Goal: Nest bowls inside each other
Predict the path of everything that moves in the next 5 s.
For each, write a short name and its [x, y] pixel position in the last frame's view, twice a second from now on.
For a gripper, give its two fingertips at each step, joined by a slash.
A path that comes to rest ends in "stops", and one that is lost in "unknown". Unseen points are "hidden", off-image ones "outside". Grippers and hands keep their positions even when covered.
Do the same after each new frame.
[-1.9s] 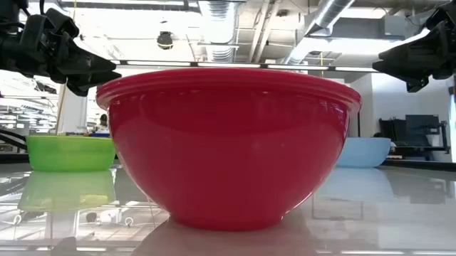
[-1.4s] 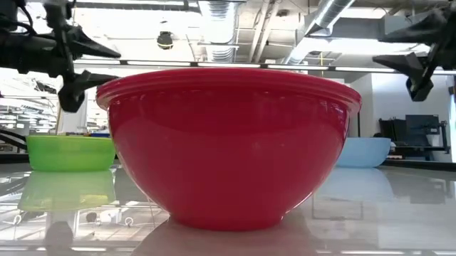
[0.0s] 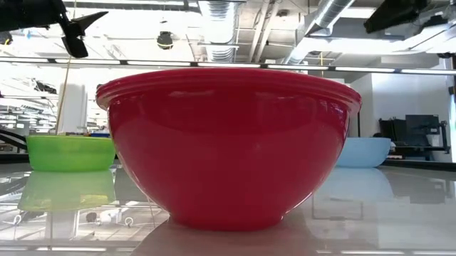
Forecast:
light blue bowl: [358, 152] [358, 152] [358, 152] [344, 141] [309, 113] [270, 81] [239, 55] hidden hidden hidden hidden
robot's left gripper: [108, 9]/outside [110, 7]/outside [110, 7]/outside [111, 9]/outside [113, 13]/outside [116, 20]/outside [116, 19]/outside [116, 14]/outside [116, 22]/outside [110, 16]/outside [109, 71]/[108, 47]
robot's right gripper: [361, 42]/[364, 47] [359, 116]/[361, 118] [362, 145]/[362, 149] [338, 156]/[338, 158] [298, 35]/[297, 38] [259, 24]/[258, 28] [243, 83]/[243, 85] [218, 80]/[222, 94] [209, 32]/[219, 52] [241, 97]/[246, 109] [264, 135]/[260, 136]

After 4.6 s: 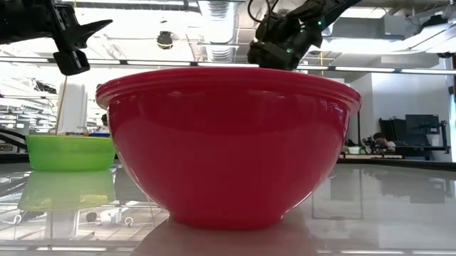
translucent lime green bowl: [71, 153] [71, 153] [71, 153] [71, 153] [71, 153] [71, 153] [71, 153] [71, 153] [71, 153] [70, 153] [107, 128]
robot's left gripper: [111, 19]/outside [109, 72]/[108, 48] [100, 50]/[100, 23] [73, 90]/[72, 68] [74, 97]/[72, 78] [75, 90]/[73, 71] [76, 88]/[73, 69] [73, 92]/[70, 73] [65, 101]/[63, 86] [44, 134]/[33, 127] [58, 174]/[55, 174]
robot's right gripper: [252, 106]/[253, 114] [267, 144]/[262, 145] [253, 160]/[253, 160] [237, 73]/[237, 76] [241, 61]/[240, 63] [244, 96]/[243, 96] [256, 135]/[255, 135] [263, 138]/[261, 138] [217, 60]/[221, 73] outside outside

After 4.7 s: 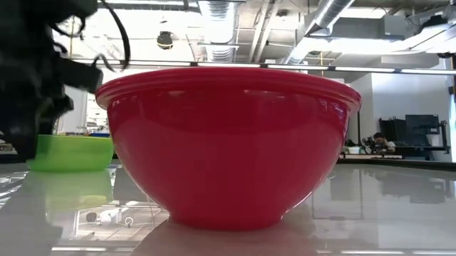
translucent lime green bowl: [69, 153] [132, 112] [194, 71] hidden hidden hidden hidden hidden hidden hidden hidden
red bowl: [229, 145] [229, 145] [229, 145] [229, 145] [229, 145] [229, 145] [229, 145] [229, 145] [229, 145] [229, 145] [223, 96]
robot's left gripper: [42, 160]/[31, 162] [102, 137]/[102, 136] [214, 38]/[214, 38] [264, 70]/[264, 70] [257, 128]/[257, 128] [277, 109]/[285, 104] [245, 67]/[253, 46] [173, 59]/[185, 21] [126, 122]/[144, 80] [137, 147]/[160, 98] [151, 140]/[175, 90]
robot's right gripper: outside outside outside outside outside outside outside/[433, 22] [412, 59]/[411, 86] [403, 32]/[400, 64] [386, 12]/[381, 48] [386, 7]/[381, 44]

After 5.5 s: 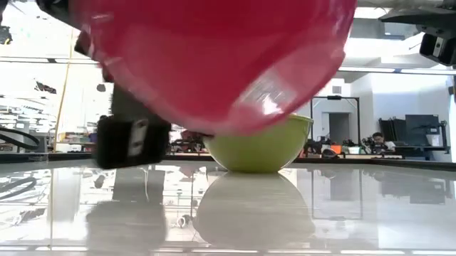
red bowl: [215, 36] [284, 3] [250, 97] [261, 107] hidden hidden hidden hidden hidden hidden hidden
robot's left gripper: [216, 124]/[217, 121] [279, 39]/[279, 39] [237, 111]/[237, 111] [243, 134]/[249, 128] [249, 104]/[261, 88] [249, 96]/[249, 95] [243, 102]/[243, 102] [248, 82]/[248, 82] [171, 14]/[171, 14] [132, 27]/[132, 27] [127, 23]/[127, 23]
robot's right gripper: outside/[381, 33] outside/[379, 34] [372, 5]/[368, 41] [359, 7]/[355, 43] [359, 8]/[355, 43] [359, 7]/[355, 43] [359, 8]/[355, 43] outside/[353, 30] outside outside/[380, 22] outside/[389, 12]

